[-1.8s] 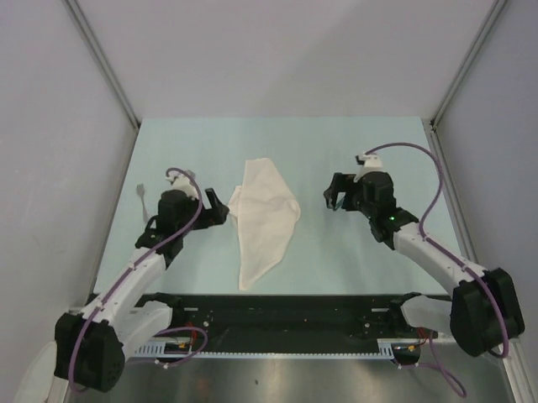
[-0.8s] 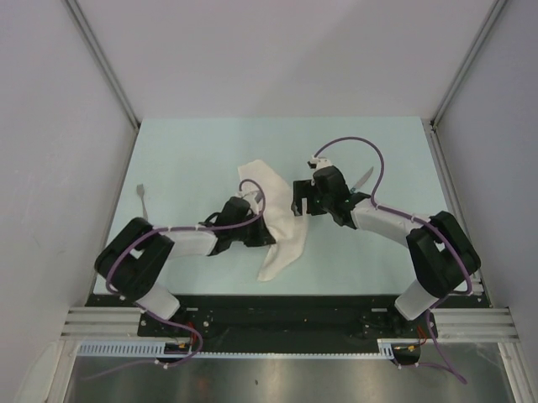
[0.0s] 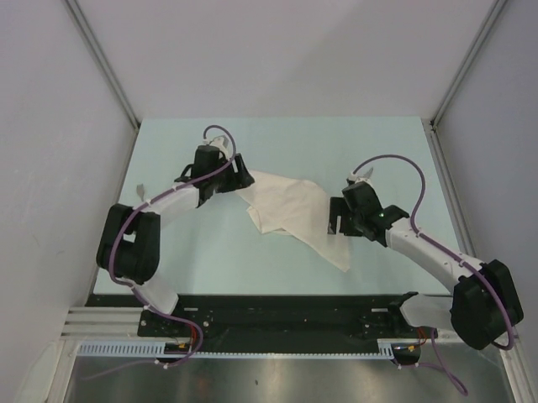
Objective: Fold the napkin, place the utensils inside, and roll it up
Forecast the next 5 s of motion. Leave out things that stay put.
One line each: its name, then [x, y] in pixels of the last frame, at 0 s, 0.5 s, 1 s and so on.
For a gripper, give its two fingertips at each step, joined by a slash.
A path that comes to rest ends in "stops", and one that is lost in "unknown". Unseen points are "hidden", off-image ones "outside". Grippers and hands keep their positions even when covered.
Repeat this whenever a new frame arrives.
white cloth napkin: [296, 211] [296, 211] [296, 211] [296, 211] [296, 211] [296, 211] [298, 212] [298, 212] [297, 210] [294, 204] [291, 195]
robot's left gripper: [236, 184]/[254, 180] [227, 190]/[241, 188] [227, 186]/[235, 185] [228, 186]/[236, 185] [233, 186]/[233, 186] [233, 186]/[233, 186] [228, 198]/[237, 197] [230, 194]/[239, 193] [237, 191]/[237, 191] [222, 151]/[222, 151] [215, 155]/[225, 153]
robot's right gripper: [330, 227]/[354, 229] [336, 246]/[360, 252] [337, 258]/[360, 264] [339, 270]/[361, 276] [341, 270]/[357, 274] [345, 266]/[348, 267] [352, 266]/[352, 266] [352, 266]/[352, 266] [350, 263]/[350, 263] [345, 202]/[345, 202] [349, 159]/[349, 159]

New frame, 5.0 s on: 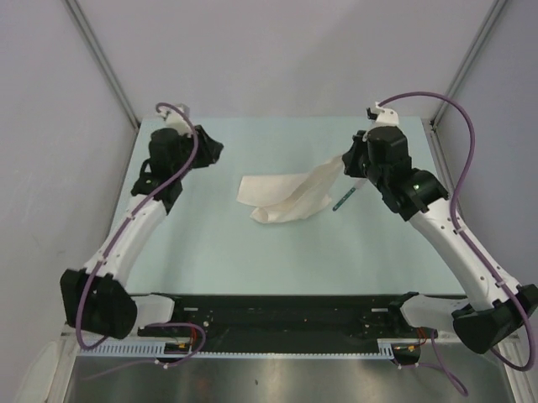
white cloth napkin: [290, 194] [297, 201] [298, 202] [298, 202] [289, 188] [272, 168] [257, 173] [240, 164] [238, 181] [241, 196] [238, 191]
robot's left gripper: [212, 147]/[222, 146] [236, 193]/[251, 191] [237, 189]/[248, 188] [246, 190]/[246, 190] [227, 148]/[227, 148] [166, 117]/[166, 117] [160, 106]/[160, 106] [139, 127]/[139, 127] [115, 125]/[115, 125] [171, 146]/[186, 135] [172, 144]/[192, 131]
robot's right gripper: [346, 157]/[346, 157] [367, 203]/[367, 203] [362, 201]/[362, 201] [361, 201]/[361, 201] [362, 169]/[362, 169] [390, 125]/[390, 125] [352, 115]/[352, 115] [353, 123]/[353, 123] [349, 115]/[349, 115] [304, 124]/[310, 123] [316, 143]/[331, 148]

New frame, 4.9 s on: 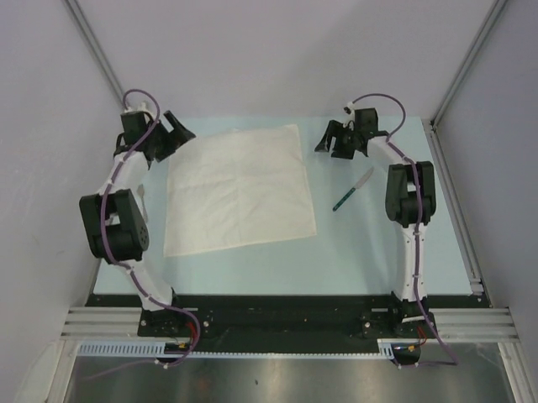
white cloth napkin: [238, 191] [238, 191] [238, 191] [238, 191] [238, 191] [238, 191] [249, 196] [260, 201] [250, 196] [241, 191] [234, 186]
robot's left gripper: [176, 150]/[194, 136] [169, 164]/[192, 153] [156, 164]/[181, 156] [156, 174]/[180, 165] [157, 174]/[181, 165] [156, 174]/[180, 165] [156, 175]/[179, 165] [157, 174]/[180, 165] stops
robot's right gripper: [315, 149]/[330, 154] [308, 177]/[324, 179] [315, 220]/[328, 220] [310, 227]/[319, 228] [313, 233]/[319, 234] [313, 232]/[316, 233] [326, 232]/[326, 232] [353, 234]/[353, 234] [283, 184]/[283, 184] [232, 169]/[232, 169] [198, 164]/[198, 164]

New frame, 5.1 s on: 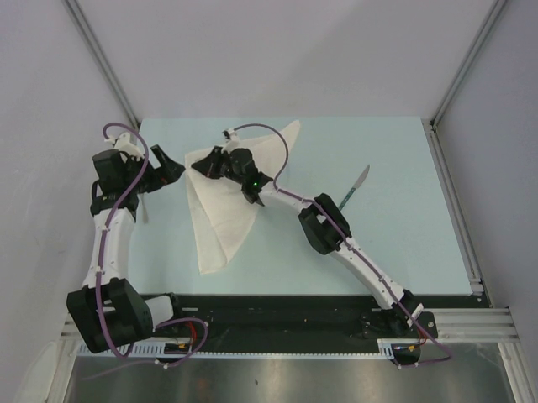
white cloth napkin: [233, 186] [233, 184] [233, 184] [233, 184] [233, 184] [233, 184] [239, 185] [247, 187] stops
robot's left gripper: [160, 176]/[183, 167] [169, 178]/[192, 170] [216, 213]/[236, 210] [219, 242]/[238, 240] [224, 259]/[240, 257] [231, 262]/[232, 261] [236, 267]/[236, 267] [222, 244]/[247, 241] [189, 193]/[199, 189] [196, 179]/[202, 176] [200, 179]/[204, 178]
robot's right gripper: [194, 165]/[194, 165] [215, 151]/[230, 153] [285, 125]/[296, 128] [285, 145]/[294, 149] [288, 142]/[295, 147] [288, 144]/[289, 144] [297, 141]/[297, 141] [312, 138]/[317, 145] [325, 132]/[334, 137] [321, 160]/[331, 164] [320, 167]/[330, 171]

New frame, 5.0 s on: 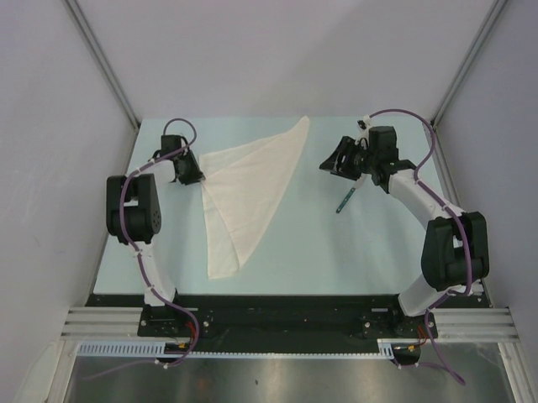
white cloth napkin: [247, 187] [247, 187] [245, 185] [242, 181] [242, 181] [242, 181] [241, 180] [240, 179] [240, 177] [240, 175] [239, 172]
robot's left gripper: [200, 180]/[204, 178] [203, 179]/[203, 179] [202, 167]/[202, 167] [200, 168]/[201, 167] [199, 170]/[202, 169] [201, 170]/[201, 170] [199, 162]/[200, 162] [201, 160]/[201, 160] [202, 153]/[202, 153] [202, 149]/[202, 149] [201, 143]/[201, 143]
robot's right gripper: [320, 167]/[331, 171] [319, 168]/[329, 172] [318, 169]/[328, 173] [318, 171]/[328, 174] [316, 172]/[326, 176] [314, 175]/[324, 179] [311, 178]/[321, 181] [310, 179]/[320, 183] stops

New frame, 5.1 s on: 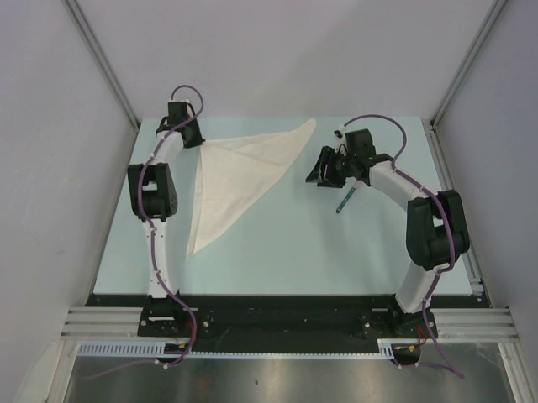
white cloth napkin: [239, 172] [238, 170] [237, 170] [237, 170] [237, 170] [237, 170] [237, 170] [244, 174] [256, 183] [260, 186] [260, 186]
robot's left gripper: [201, 143]/[201, 143] [199, 134]/[199, 134] [196, 135]/[200, 134] [187, 139]/[207, 133] [208, 159]/[228, 151] [218, 193]/[237, 184] [215, 184]/[235, 176] [213, 192]/[233, 184] [210, 197]/[230, 189] [211, 201]/[231, 192] [216, 207]/[236, 198]
robot's right gripper: [307, 180]/[317, 184] [306, 182]/[316, 186] [304, 182]/[314, 186] [306, 167]/[316, 172] [308, 146]/[315, 152] [304, 139]/[309, 145] [302, 142]/[305, 145] [305, 148]/[305, 148] [328, 182]/[328, 182] [328, 170]/[339, 175] [326, 165]/[341, 164]

